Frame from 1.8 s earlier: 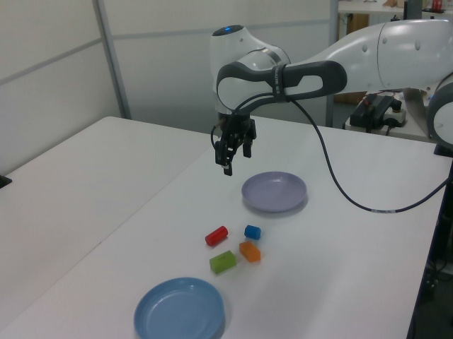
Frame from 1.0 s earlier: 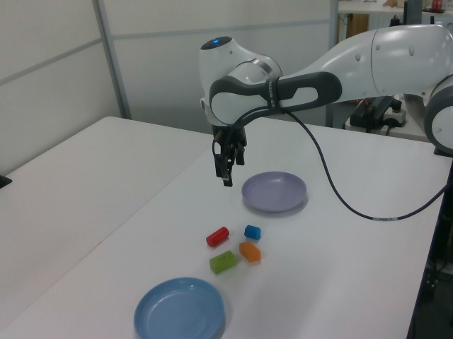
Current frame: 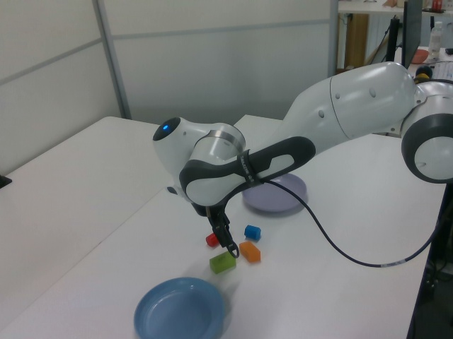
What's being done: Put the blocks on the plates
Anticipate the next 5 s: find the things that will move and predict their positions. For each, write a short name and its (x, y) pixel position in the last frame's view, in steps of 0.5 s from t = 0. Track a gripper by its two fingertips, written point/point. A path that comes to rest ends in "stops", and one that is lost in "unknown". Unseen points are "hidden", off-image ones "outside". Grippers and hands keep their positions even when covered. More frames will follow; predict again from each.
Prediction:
green block: (222, 262) (222, 262) (223, 262) (221, 261) (211, 259) (192, 282) (185, 312) (185, 319) stops
gripper: (227, 224)/(233, 248) (227, 242)/(237, 267) (229, 248)/(237, 266) (231, 253)/(235, 262) (219, 242)/(223, 252) (206, 269)/(211, 279) (192, 304)/(195, 316) (195, 280)/(197, 308) (231, 218)/(229, 246) (252, 222)/(249, 248) (256, 233)/(254, 260)

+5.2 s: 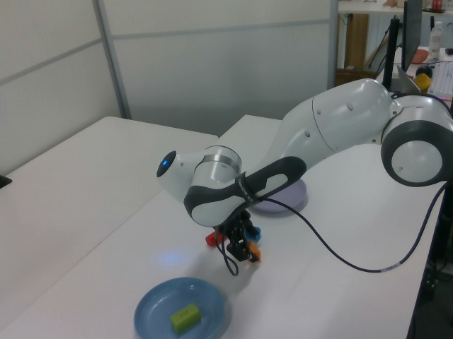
orange block: (250, 251) (249, 249) (239, 240) (185, 273) (177, 297) (171, 300) stops
gripper: (256, 234)/(256, 260) (255, 242)/(255, 257) (246, 235)/(246, 250) (194, 264)/(192, 281) (181, 292)/(179, 310) (181, 270)/(175, 301) (212, 216)/(199, 241) (221, 215)/(198, 235) (228, 222)/(207, 243) (225, 222)/(205, 242) (224, 227)/(208, 244)

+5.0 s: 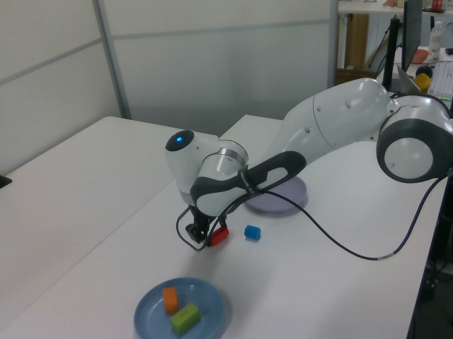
red cylinder: (218, 237) (222, 213) (255, 187) (269, 189) stops
blue cylinder: (253, 232) (253, 232) (253, 232) (253, 232) (253, 232) (253, 232) (253, 232) (253, 232) (253, 233) (252, 205) (275, 184)
gripper: (224, 227)/(208, 244) (225, 212)/(210, 227) (263, 174)/(247, 186) (275, 179)/(260, 193) (275, 175)/(257, 191) (275, 180)/(260, 198) (258, 206)/(249, 228) (260, 222)/(253, 243) (260, 231)/(257, 241) (258, 206)/(254, 215) (289, 182)/(284, 189)

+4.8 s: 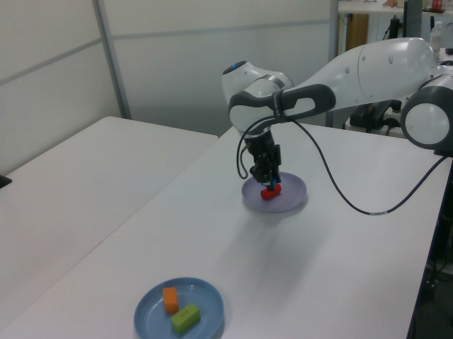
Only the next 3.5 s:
blue cylinder: (271, 182) (280, 186) (287, 191) (289, 198) stops
gripper: (276, 183)/(271, 191) (293, 189)/(288, 197) (294, 189)/(289, 197) (292, 184)/(284, 196) (272, 162)/(258, 178) (260, 152)/(247, 169) (258, 154)/(245, 172) (258, 155)/(245, 172)

